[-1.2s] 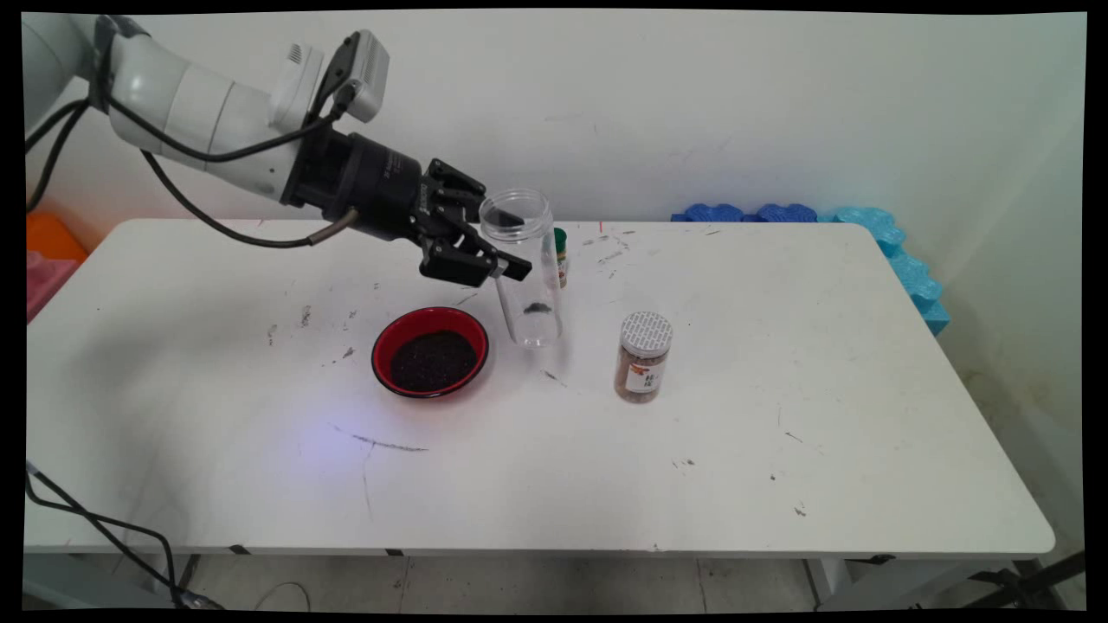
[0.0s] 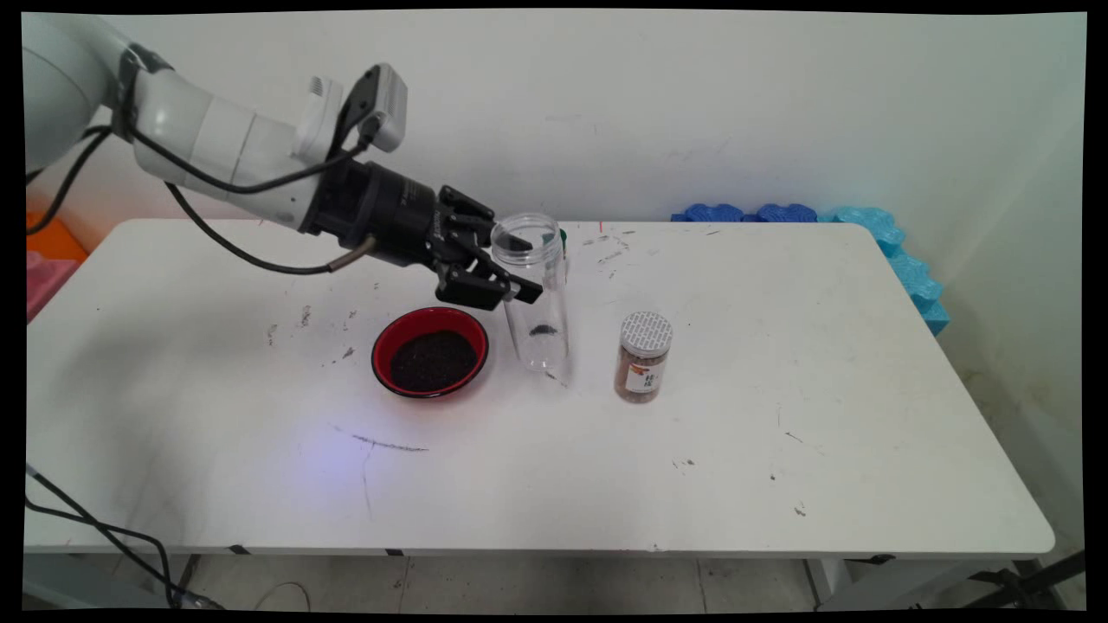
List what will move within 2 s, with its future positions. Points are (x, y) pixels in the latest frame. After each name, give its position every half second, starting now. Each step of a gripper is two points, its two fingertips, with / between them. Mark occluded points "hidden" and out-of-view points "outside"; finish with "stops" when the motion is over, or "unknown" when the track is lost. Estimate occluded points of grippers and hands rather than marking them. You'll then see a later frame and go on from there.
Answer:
clear plastic jar: (535, 296) (540, 333) (542, 367) (543, 381) (542, 388)
robot gripper: (538, 292)/(530, 246) (545, 328)/(535, 283) (547, 367)/(538, 322) (551, 383)/(542, 339) (552, 391)/(540, 334)

